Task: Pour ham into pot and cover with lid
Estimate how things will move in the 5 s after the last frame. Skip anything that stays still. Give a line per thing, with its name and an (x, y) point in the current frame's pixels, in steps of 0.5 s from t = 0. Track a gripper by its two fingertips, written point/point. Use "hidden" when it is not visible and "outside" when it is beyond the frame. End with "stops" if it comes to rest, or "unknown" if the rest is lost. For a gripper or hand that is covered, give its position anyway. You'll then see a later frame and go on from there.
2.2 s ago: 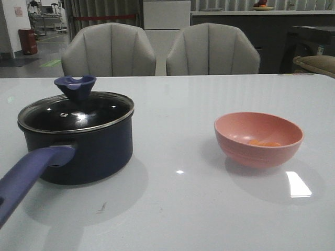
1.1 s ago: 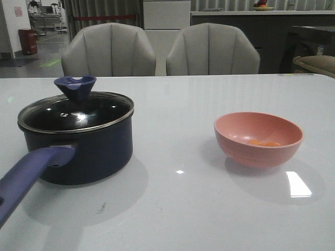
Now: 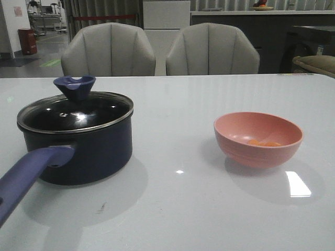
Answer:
glass lid with blue knob: (76, 109) (76, 109) (76, 109) (76, 109) (76, 109) (73, 103) (43, 79) (4, 74) (2, 117) (2, 151) (2, 151)
robot's left gripper: outside outside (8, 61)/(54, 55) (100, 95)/(138, 95) (103, 120)/(141, 120) (107, 118)/(135, 118) (78, 87)/(106, 89) outside outside outside/(7, 185) outside/(8, 142)

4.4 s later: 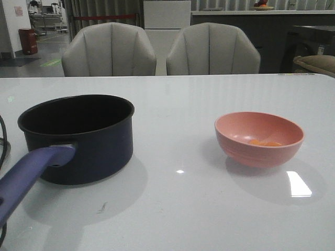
pink bowl: (259, 139) (259, 139) (259, 139) (259, 139) (259, 139) (259, 139) (259, 139) (259, 139) (259, 139) (244, 128) (189, 88)
orange ham slices: (264, 144) (264, 144) (264, 144) (264, 144) (264, 144) (264, 144) (264, 144) (264, 144) (264, 144) (248, 134) (192, 98)
robot's left gripper: outside/(4, 182) outside/(6, 159) outside/(20, 56) outside outside stops
robot's right gripper: outside outside outside outside outside outside outside outside (292, 79)/(324, 82) (279, 117)/(296, 118) (270, 81)/(280, 83)

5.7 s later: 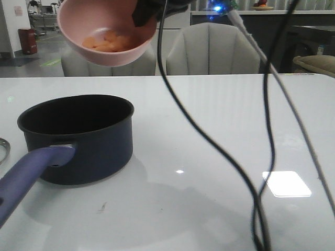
pink bowl: (107, 27) (94, 40) (71, 74) (72, 69) (71, 59) (64, 58) (140, 65) (228, 93) (250, 130) (250, 142) (250, 142)
orange ham slices: (108, 43) (101, 67) (86, 103) (86, 104) hidden hidden hidden hidden hidden hidden hidden
robot's right gripper: outside outside (82, 11)/(88, 1) (88, 2)/outside outside (92, 4)/(104, 0) (172, 4)/(182, 3) (270, 63)/(279, 62) (272, 106)/(281, 106) (271, 86)/(295, 84) outside

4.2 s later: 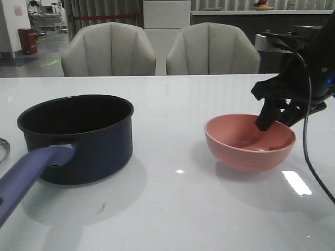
robot's left gripper: outside outside outside outside outside outside outside outside/(6, 135) outside/(5, 162) outside/(10, 184) outside/(6, 187)
robot's right gripper: (267, 106)/(286, 105) (284, 30)/(310, 28) outside stops

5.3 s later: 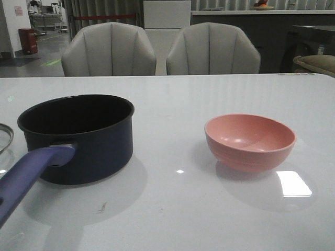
glass lid with blue knob: (3, 139) (6, 75) (65, 92) (67, 98) (69, 103) (71, 109) stops
robot's left gripper: outside/(7, 172) (24, 96)/(52, 95) (99, 106)/(124, 110) (101, 107)/(126, 111) (105, 124)/(129, 129) (106, 122)/(130, 127) (109, 117)/(132, 123) (106, 119)/(129, 125) (101, 121)/(130, 128) (101, 108)/(132, 115) (75, 28)/(112, 30)

